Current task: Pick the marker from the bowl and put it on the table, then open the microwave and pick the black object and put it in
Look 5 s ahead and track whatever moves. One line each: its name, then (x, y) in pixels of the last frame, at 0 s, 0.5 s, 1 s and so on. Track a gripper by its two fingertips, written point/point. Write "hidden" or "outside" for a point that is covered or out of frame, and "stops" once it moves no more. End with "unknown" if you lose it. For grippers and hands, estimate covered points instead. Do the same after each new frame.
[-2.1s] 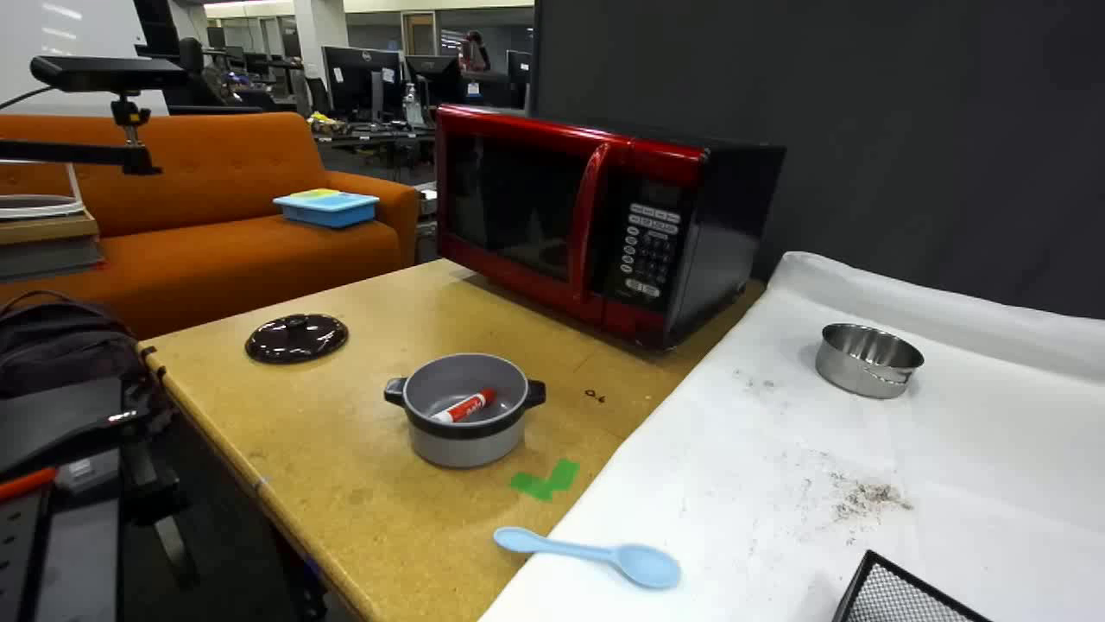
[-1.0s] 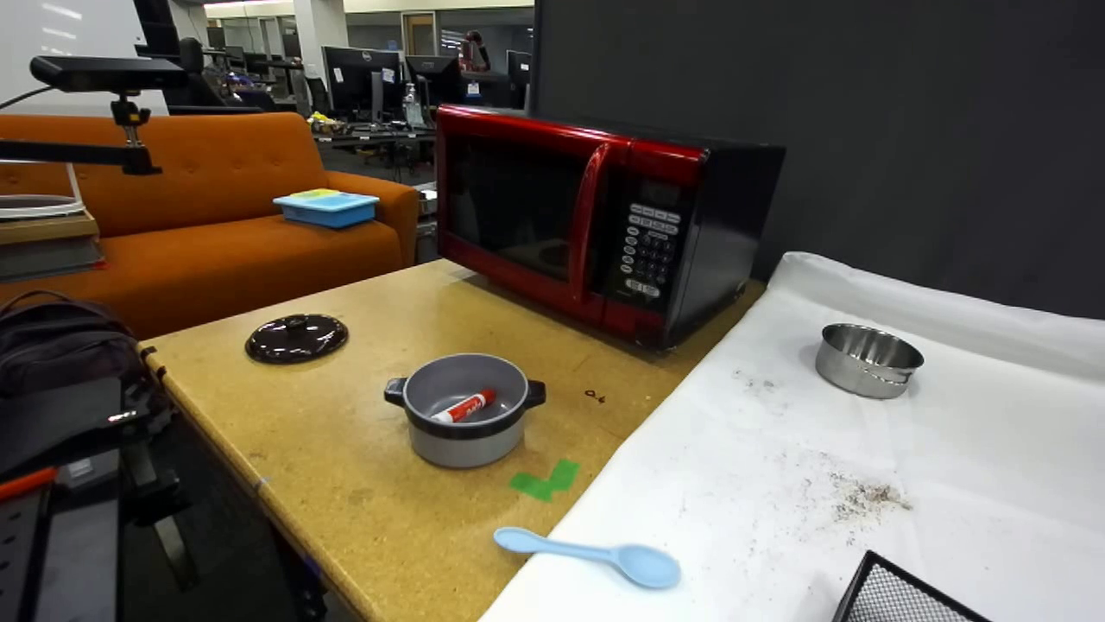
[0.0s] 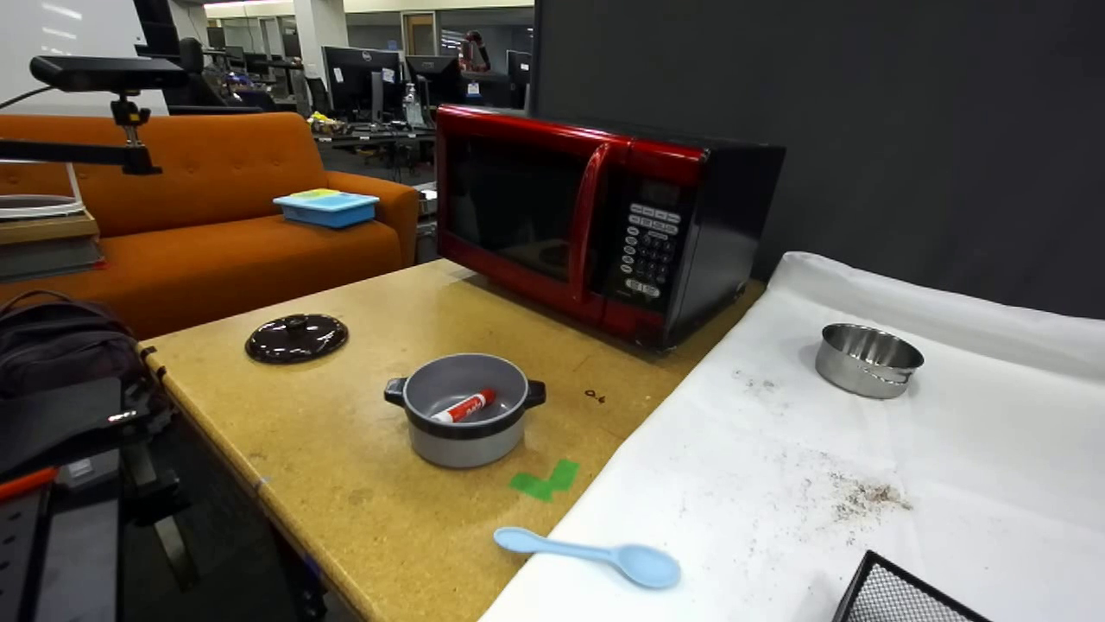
black robot gripper: outside (371, 49)/(421, 53) (407, 169)/(481, 187) (428, 277)/(507, 294) (431, 335)/(498, 351) (418, 370)/(475, 384) (394, 377)/(451, 393) (399, 372)/(460, 388) (452, 334)/(526, 350) (502, 305)/(579, 321) (470, 337)/(544, 357)

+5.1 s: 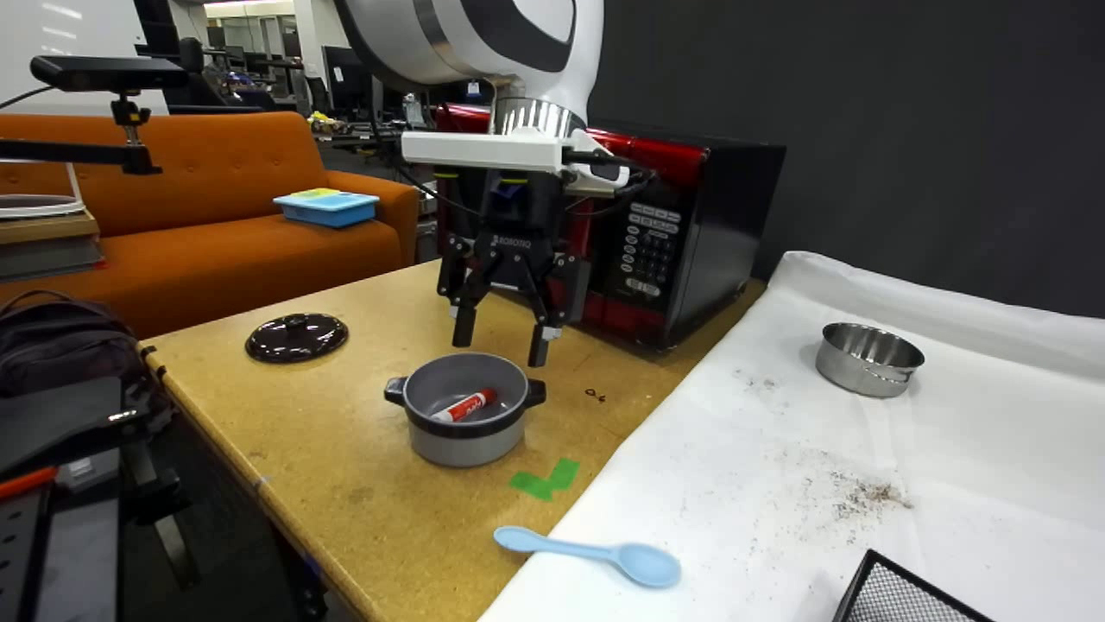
red and white marker: (461, 409) (461, 409) (461, 410) (461, 408) (486, 335) (512, 262) (547, 212) (629, 311) (655, 400) (683, 477) (681, 486)
black robot gripper: (461, 346)/(535, 366) (432, 368)/(504, 391) (416, 396)/(480, 419) (432, 406)/(472, 422) (458, 333)/(489, 346) (483, 259)/(505, 271) (519, 209)/(533, 220) (602, 310)/(617, 327) (622, 399)/(638, 419) (644, 472)/(661, 498) (638, 453)/(666, 484)

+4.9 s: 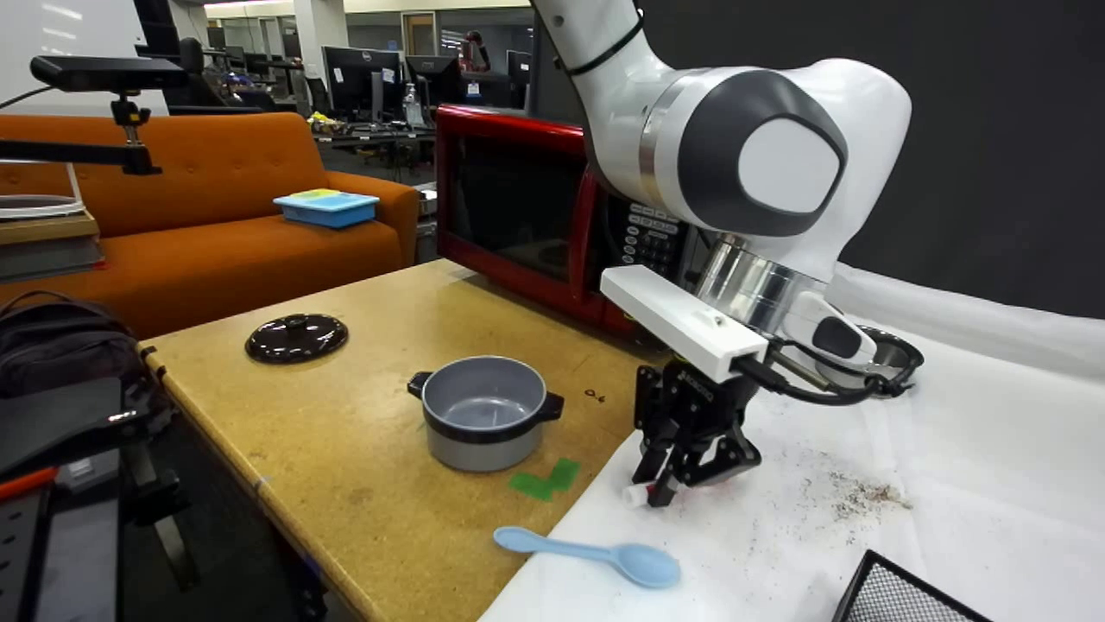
black robot gripper: (639, 480)/(658, 505) (636, 378)/(690, 428) (626, 253)/(697, 281) (616, 187)/(683, 217) (610, 175)/(662, 204) (607, 174)/(636, 201) (600, 170)/(604, 194) (582, 149)/(591, 170) (561, 149)/(577, 171) (552, 145)/(578, 168) (549, 147)/(584, 169)

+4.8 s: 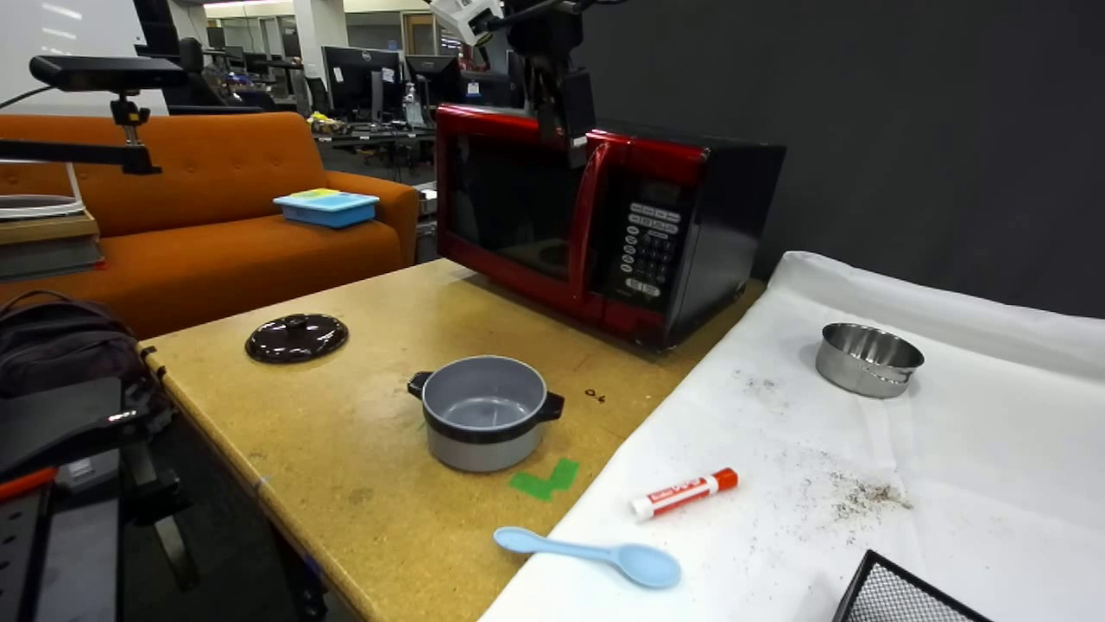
red microwave door: (520, 211) (520, 211) (520, 211) (520, 211) (520, 211) (520, 211) (515, 213) (506, 216) (496, 223) (485, 228) (482, 230)
black robot gripper: (549, 145)/(578, 168) (549, 149)/(592, 172) (558, 164)/(604, 187) (580, 187)/(604, 200) (579, 190)/(597, 201) (577, 192)/(591, 202) (570, 194)/(584, 204) (553, 196)/(569, 207) (531, 201)/(548, 214) (500, 211)/(525, 230) (459, 230)/(506, 256)

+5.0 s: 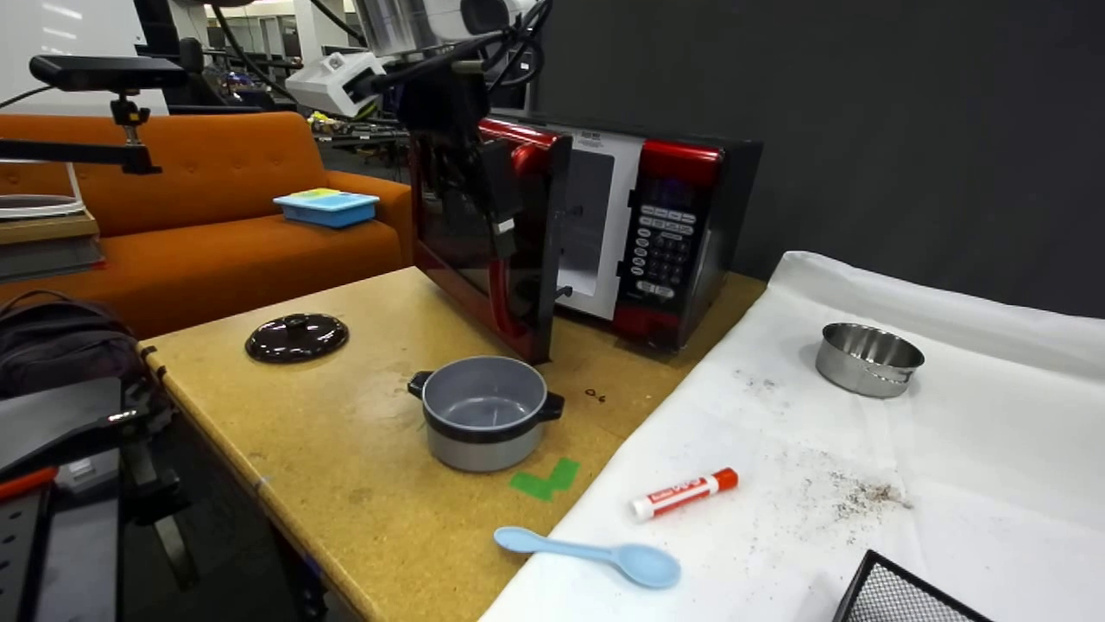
red microwave door: (482, 230) (482, 230) (482, 230) (482, 230) (482, 230) (482, 230) (474, 232) (438, 241) (409, 249) stops
black robot gripper: (459, 230)/(506, 256) (457, 201)/(518, 233) (531, 135)/(597, 149) (568, 78)/(629, 80) (592, 120)/(617, 124) (592, 151)/(605, 155) (561, 175)/(570, 180) (493, 196)/(504, 202) (439, 208)/(449, 215) (429, 204)/(440, 210) (453, 193)/(464, 199)

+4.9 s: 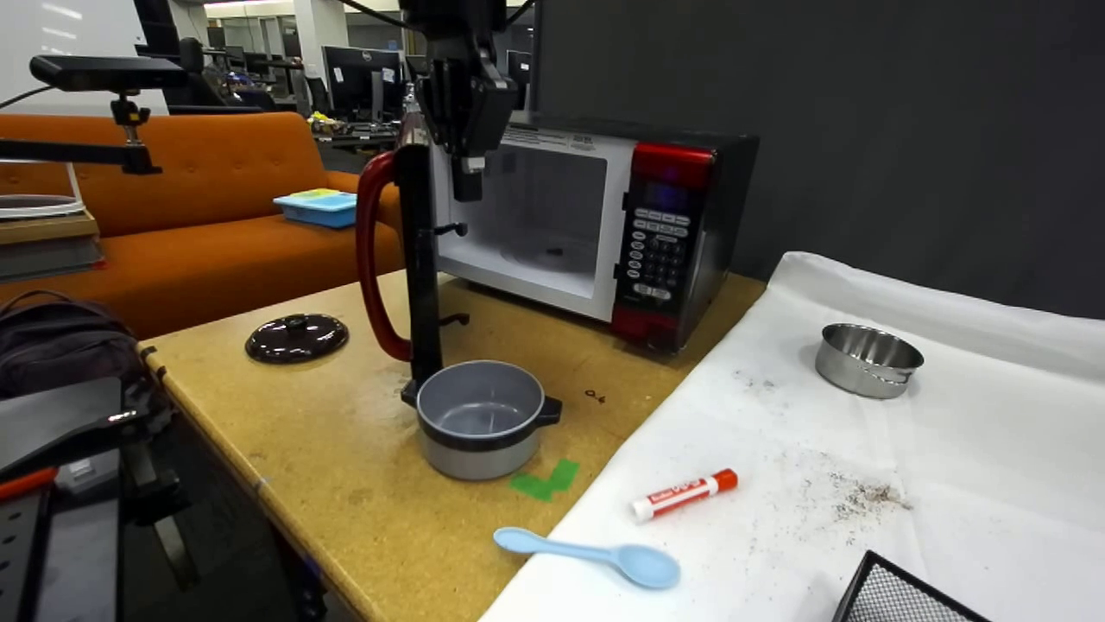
red microwave door: (411, 249) (399, 251) (386, 252) (369, 252) (351, 252) stops
black robot gripper: (458, 195)/(468, 200) (426, 181)/(436, 187) (394, 170)/(405, 177) (359, 173)/(370, 181) (324, 176)/(336, 185) (352, 164)/(364, 172) (452, 134)/(464, 140) (552, 104)/(564, 108) (571, 126)/(597, 132) (581, 147)/(627, 156) (584, 149)/(634, 159)

